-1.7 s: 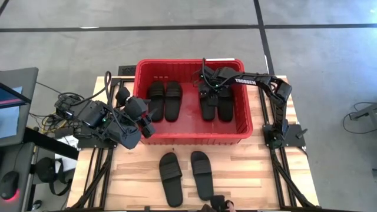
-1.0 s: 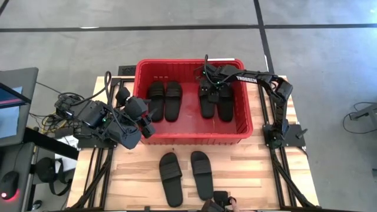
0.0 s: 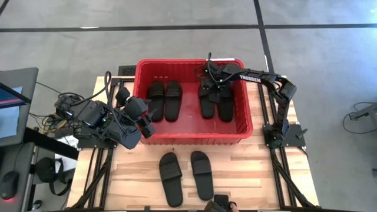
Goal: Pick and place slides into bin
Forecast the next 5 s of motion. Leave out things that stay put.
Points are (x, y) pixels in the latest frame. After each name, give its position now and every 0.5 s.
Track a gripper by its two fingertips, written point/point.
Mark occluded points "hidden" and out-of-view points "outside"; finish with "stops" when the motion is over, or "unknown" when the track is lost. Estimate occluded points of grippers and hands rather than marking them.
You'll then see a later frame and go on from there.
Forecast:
robot's left gripper: (151, 101)/(157, 108) (151, 101)/(157, 108) (151, 101)/(157, 109) (151, 101)/(156, 109) (152, 101)/(157, 109) (165, 120)/(167, 128) (174, 138)/(176, 145) (169, 162)/(172, 170) (172, 168)/(175, 176) (172, 176)/(174, 184) (169, 177)/(171, 184)
robot's right gripper: (208, 95)/(209, 88) (208, 89)/(209, 80) (213, 94)/(214, 84) (224, 117)/(223, 106) (223, 131)/(222, 120) (216, 153)/(216, 141) (231, 162)/(230, 150) (238, 166)/(236, 153) (239, 170)/(237, 157) stops

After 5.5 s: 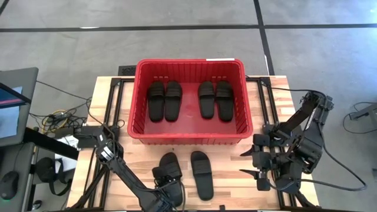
black slide sandal: (171, 180) (171, 180) (172, 179) (172, 179) (173, 176) (175, 180) (177, 185) (176, 187) (177, 185) (182, 177) (187, 167)
robot's left gripper: (170, 176)/(171, 181) (174, 171)/(176, 178) (171, 170)/(173, 178) (172, 166)/(174, 173) (174, 165)/(175, 168) (175, 168)/(175, 169) (181, 174)/(181, 174) (178, 177)/(178, 177) (178, 175)/(178, 175) (184, 166)/(184, 166) (190, 154)/(190, 154)

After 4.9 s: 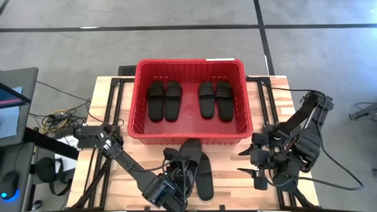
black slide sandal: (187, 168) (188, 166) (188, 170) (189, 176) (187, 165) (178, 124) (169, 94) (168, 88) (166, 90) (164, 91) (162, 93)
robot's left gripper: (189, 156)/(189, 156) (194, 145)/(194, 145) (196, 148)/(196, 148) (191, 165)/(191, 165) (191, 155)/(191, 155) (176, 108)/(176, 108) (171, 79)/(171, 79) (171, 70)/(171, 70) (169, 72)/(169, 72) (168, 79)/(168, 79) (164, 84)/(164, 84)
robot's right gripper: (237, 169)/(237, 156) (237, 168)/(237, 155) (237, 168)/(237, 155) (237, 168)/(237, 155) (236, 167)/(236, 153) (227, 151)/(228, 138) (210, 129)/(213, 117) (206, 121)/(209, 108) (206, 114)/(210, 102) (207, 110)/(212, 98) (208, 110)/(212, 98)

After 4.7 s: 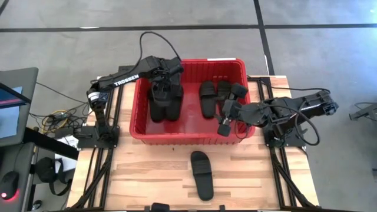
black slide sandal: (163, 92) (162, 93) (160, 94) (158, 95) stops
robot's left gripper: (166, 81)/(166, 81) (163, 86)/(163, 86) (165, 82)/(165, 82) (163, 81)/(163, 81) (161, 84)/(161, 84) (161, 88)/(161, 89) (157, 87)/(156, 93) (154, 83)/(154, 89) (153, 85)/(153, 91) (155, 85)/(155, 92) (156, 94)/(158, 102)
robot's right gripper: (208, 110)/(212, 98) (208, 111)/(212, 99) (208, 109)/(213, 98) (208, 109)/(213, 98) (208, 109)/(213, 97) (208, 109)/(213, 97) (208, 109)/(213, 98) (208, 109)/(213, 98) (208, 111)/(212, 100) (212, 128)/(213, 117) (219, 149)/(217, 136)

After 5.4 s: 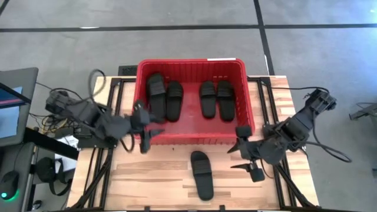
black slide sandal: (202, 175) (202, 175) (202, 175) (202, 175) (202, 175) (202, 174) (201, 172) (200, 169) (199, 174) (198, 180) (195, 182)
robot's left gripper: (165, 120)/(166, 128) (173, 151)/(173, 161) (153, 159)/(154, 169) (143, 160)/(144, 170) stops
robot's right gripper: (230, 167)/(226, 154) (222, 178)/(219, 165) (204, 181)/(202, 170) (199, 178)/(198, 167) (200, 172)/(200, 163) (200, 172)/(199, 163) (199, 170)/(199, 162) (198, 164)/(198, 163) (199, 168)/(199, 168) (196, 170)/(196, 170) (193, 171)/(193, 171)

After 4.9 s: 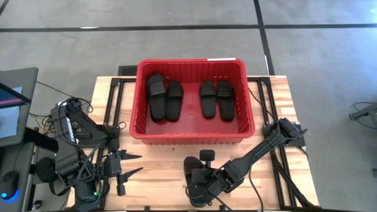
black slide sandal: (195, 181) (194, 182) (194, 183) (194, 181) (194, 180) (192, 177) (191, 163) (187, 134) (181, 109) (179, 92) (180, 89)
robot's left gripper: (143, 157)/(145, 167) (143, 157)/(145, 167) (143, 158)/(145, 168) (143, 158)/(145, 168) (143, 157)/(145, 167) (143, 156)/(145, 166) (143, 156)/(145, 165) (143, 156)/(145, 165) (142, 153)/(145, 162) (147, 145)/(150, 154) (151, 134)/(155, 143)
robot's right gripper: (194, 171)/(194, 171) (192, 171)/(192, 171) (192, 172)/(192, 172) (192, 171)/(192, 171) (193, 169)/(193, 169) (191, 165)/(191, 165) (190, 152)/(190, 152) (186, 123)/(186, 123) (185, 97)/(185, 97) (181, 79)/(181, 79) (183, 79)/(183, 79)

